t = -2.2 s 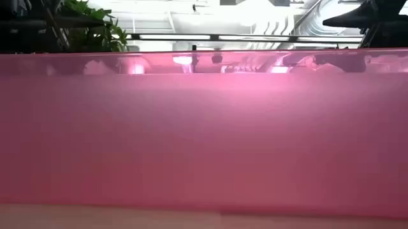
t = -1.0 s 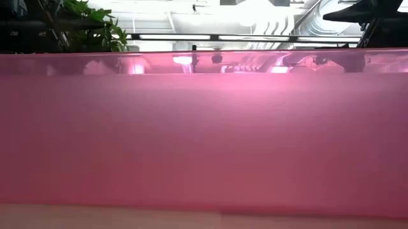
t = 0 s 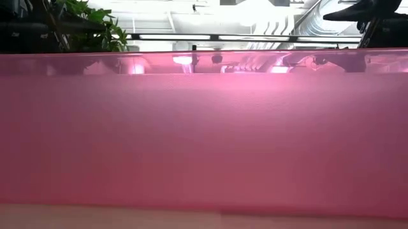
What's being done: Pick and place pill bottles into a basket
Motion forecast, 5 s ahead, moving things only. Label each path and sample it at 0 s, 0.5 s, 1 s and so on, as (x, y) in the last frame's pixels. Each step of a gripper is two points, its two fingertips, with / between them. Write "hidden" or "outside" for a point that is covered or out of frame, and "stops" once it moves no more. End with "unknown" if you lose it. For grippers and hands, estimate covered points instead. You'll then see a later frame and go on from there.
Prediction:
robot's left gripper: (112, 48)/(106, 21) (112, 49)/(107, 22) (112, 49)/(107, 22) (112, 49)/(107, 22) (112, 52)/(107, 26) (112, 51)/(107, 25) (112, 51)/(107, 25) (112, 52)/(107, 26) (112, 51)/(105, 24) (110, 53)/(101, 25) (110, 56)/(101, 29)
robot's right gripper: (323, 20)/(314, 52) (315, 41)/(316, 66) (317, 64)/(331, 72) (326, 64)/(345, 69) (325, 56)/(343, 60) (321, 61)/(338, 62) (319, 27)/(336, 29) (319, 23)/(337, 27) (314, 26)/(334, 31) (312, 29)/(333, 33) (312, 61)/(332, 66)

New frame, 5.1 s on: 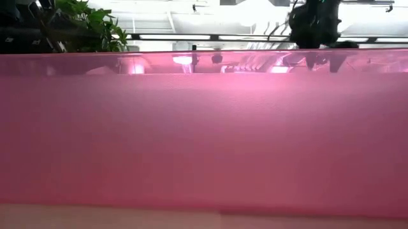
robot's right gripper: (310, 70)/(331, 76) (294, 90)/(315, 95) (294, 100)/(315, 103) (295, 108)/(316, 111) (292, 119)/(314, 120) (293, 119)/(316, 120) (293, 125)/(317, 126) (297, 126)/(321, 126) (298, 126)/(318, 126) (299, 126)/(316, 126) (299, 126)/(313, 126)

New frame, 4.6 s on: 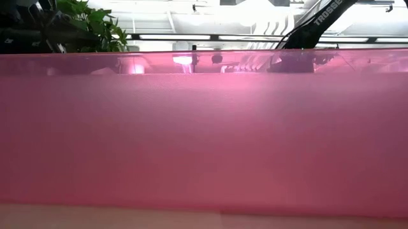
white pill bottle: hidden hidden hidden hidden hidden hidden (275, 41) hidden hidden hidden (187, 1)
robot's right gripper: (299, 126)/(316, 126) (300, 126)/(312, 126) (301, 126)/(311, 126) (302, 126)/(311, 126) (301, 117)/(310, 118) (301, 92)/(310, 94) (289, 50)/(296, 56) outside outside outside outside

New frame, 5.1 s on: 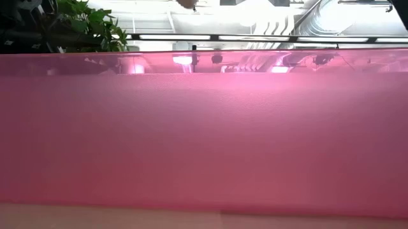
white pill bottle: (187, 1) (247, 23) hidden hidden hidden hidden hidden hidden hidden hidden hidden
robot's right gripper: outside outside/(255, 16) (269, 52)/(272, 65) (277, 88)/(281, 99) (292, 91)/(296, 100) (289, 92)/(293, 102) (289, 89)/(295, 103) (256, 46)/(262, 62) (222, 12)/(231, 18) (226, 36)/(238, 37) (243, 57)/(254, 56)

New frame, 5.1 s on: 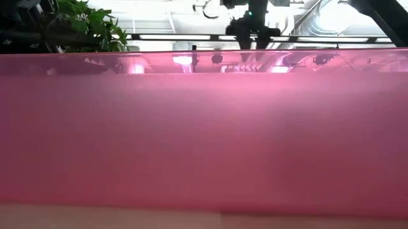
robot's right gripper: (247, 60)/(258, 59) (261, 73)/(273, 75) (275, 97)/(287, 100) (277, 106)/(288, 109) (269, 109)/(280, 110) (275, 105)/(284, 105) (274, 93)/(282, 96) (283, 102)/(294, 107) (280, 112)/(292, 116) (274, 115)/(286, 118) (269, 113)/(282, 118)

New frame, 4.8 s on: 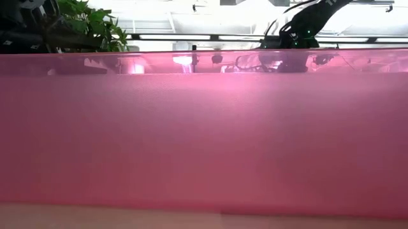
white pill bottle: hidden hidden hidden hidden hidden hidden hidden hidden hidden (234, 28) (217, 8)
robot's right gripper: (271, 114)/(283, 118) (269, 114)/(283, 118) (272, 128)/(286, 131) (272, 130)/(286, 133) (272, 130)/(286, 133) (275, 130)/(282, 131) (276, 129)/(283, 131) (276, 111)/(283, 112) (259, 64)/(265, 67) (233, 21)/(239, 28) outside

